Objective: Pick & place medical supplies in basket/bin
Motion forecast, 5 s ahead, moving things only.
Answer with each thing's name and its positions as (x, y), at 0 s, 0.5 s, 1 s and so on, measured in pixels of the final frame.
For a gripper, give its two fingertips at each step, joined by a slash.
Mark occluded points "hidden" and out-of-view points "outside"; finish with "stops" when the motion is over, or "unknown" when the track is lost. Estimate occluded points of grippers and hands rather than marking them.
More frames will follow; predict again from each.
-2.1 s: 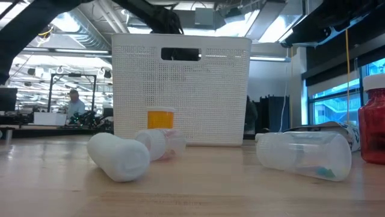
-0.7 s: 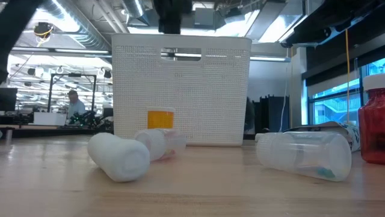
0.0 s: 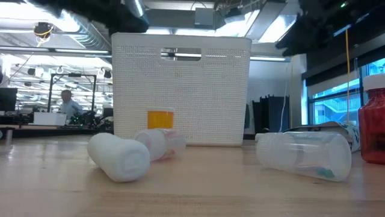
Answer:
white gauze roll: (268, 138) (268, 138) (268, 138) (268, 138) (257, 107) (232, 42) hidden hidden hidden hidden hidden
robot's left gripper: (146, 30)/(148, 28) (134, 44)/(135, 40) (134, 49)/(135, 46) stops
robot's right gripper: (275, 42)/(282, 50) (267, 88)/(275, 90) (270, 128)/(278, 127) (273, 133)/(277, 132) (277, 128)/(277, 128) (253, 46)/(253, 46) (192, 34)/(192, 34) (171, 83)/(171, 83) (167, 105)/(167, 105) (164, 104)/(165, 104) (169, 87)/(171, 87)

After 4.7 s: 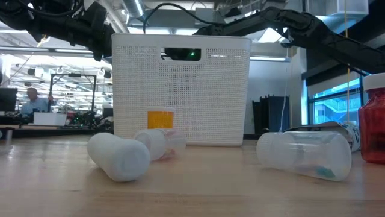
white gauze roll: (119, 157) (119, 157) (119, 157) (119, 157) (119, 157) (119, 157) (119, 157) (118, 156) (136, 70) (175, 10) hidden
robot's left gripper: (133, 51)/(135, 48) (133, 51)/(135, 48) (136, 37)/(136, 34) (135, 7)/(132, 1) outside outside (149, 67)/(124, 62) (123, 151)/(96, 153) (104, 127)/(102, 126) outside (175, 54)/(175, 54)
robot's right gripper: (166, 104)/(168, 103) (173, 69)/(175, 69) (198, 9)/(199, 13) (245, 7)/(246, 12) (266, 15)/(265, 21) (265, 20)/(265, 25) (266, 25)/(266, 30) (268, 30)/(268, 35) stops

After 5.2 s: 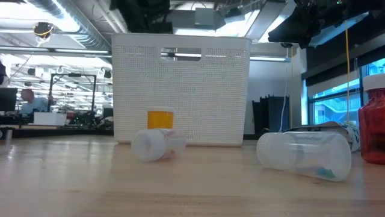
robot's left gripper: (163, 73)/(163, 73) (155, 102)/(155, 102) (151, 113)/(151, 114) (150, 112)/(149, 114) (170, 64)/(171, 65) (157, 27)/(157, 25) (137, 45)/(137, 45) (138, 40)/(138, 40) (138, 40)/(138, 40) (137, 45)/(137, 45) (136, 48)/(136, 48)
robot's right gripper: (268, 30)/(268, 34) (268, 30)/(268, 34) (268, 30)/(268, 35) (268, 31)/(268, 35) (268, 31)/(268, 36) (271, 35)/(270, 39) (275, 26)/(274, 34) (280, 11)/(276, 38) (283, 28)/(296, 48) (319, 71)/(333, 75) (351, 98)/(332, 95)

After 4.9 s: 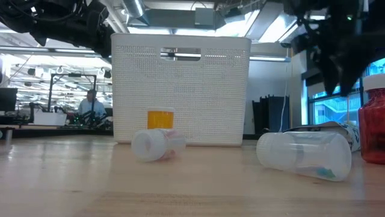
white mailer bag with blue logos: (324, 136) (319, 136) (314, 136) (308, 135) (303, 134) (303, 134) (304, 135) (304, 134) (303, 133) (301, 132) (298, 130)
robot's left gripper: (137, 47)/(136, 47) (136, 48)/(136, 48) (136, 50)/(136, 50) (135, 53)/(135, 53) (135, 53)/(135, 53) (135, 54)/(135, 53) (135, 54)/(135, 53) (140, 25)/(140, 25) (165, 16)/(165, 16) (210, 59)/(210, 59) (226, 95)/(231, 89)
robot's right gripper: (343, 90)/(329, 89) (353, 127)/(323, 116) (342, 136)/(317, 125) (318, 133)/(309, 128) (305, 130)/(303, 129) (302, 129)/(302, 129) (300, 122)/(300, 122) (293, 121)/(293, 121) (292, 116)/(292, 116) (303, 113)/(302, 113) (299, 111)/(299, 111)

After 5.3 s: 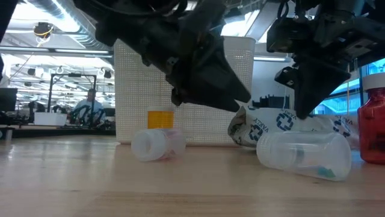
white mailer bag with blue logos: (295, 129) (294, 127) (291, 124) (290, 123) (289, 123) (267, 114) (279, 112) (286, 97) (288, 88) (285, 87) (285, 86)
robot's left gripper: (238, 107)/(247, 99) (237, 109)/(247, 100) (239, 109)/(247, 100) (246, 101)/(246, 101) (247, 97)/(247, 97) (247, 80)/(247, 80) (249, 79)/(249, 79) (261, 53)/(261, 53) (263, 44)/(263, 44) (263, 40)/(263, 40) (263, 40)/(263, 40)
robot's right gripper: (297, 110)/(297, 110) (291, 106)/(291, 106) (284, 100)/(284, 100) (283, 100)/(283, 100) (290, 102)/(287, 103) (280, 90)/(268, 91) (284, 64)/(270, 70) (291, 31)/(268, 43) (286, 33)/(268, 38) (301, 22)/(277, 38) (302, 41)/(275, 52)

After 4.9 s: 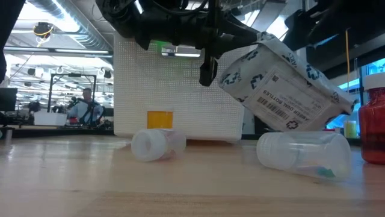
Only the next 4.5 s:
white mailer bag with blue logos: (285, 86) (285, 86) (288, 87) (295, 85) (296, 58) (295, 16) (236, 12) (194, 35) (183, 65) (182, 81)
robot's left gripper: (263, 40)/(263, 40) (263, 40)/(263, 40) (263, 42)/(263, 42) (268, 28)/(270, 10) outside outside outside outside outside outside
robot's right gripper: (308, 33)/(278, 48) (290, 78)/(272, 75) (287, 79)/(278, 78) (295, 82)/(285, 81) (294, 43)/(285, 46) outside outside (189, 30)/(188, 33) (190, 59)/(189, 66) (190, 74)/(189, 83)

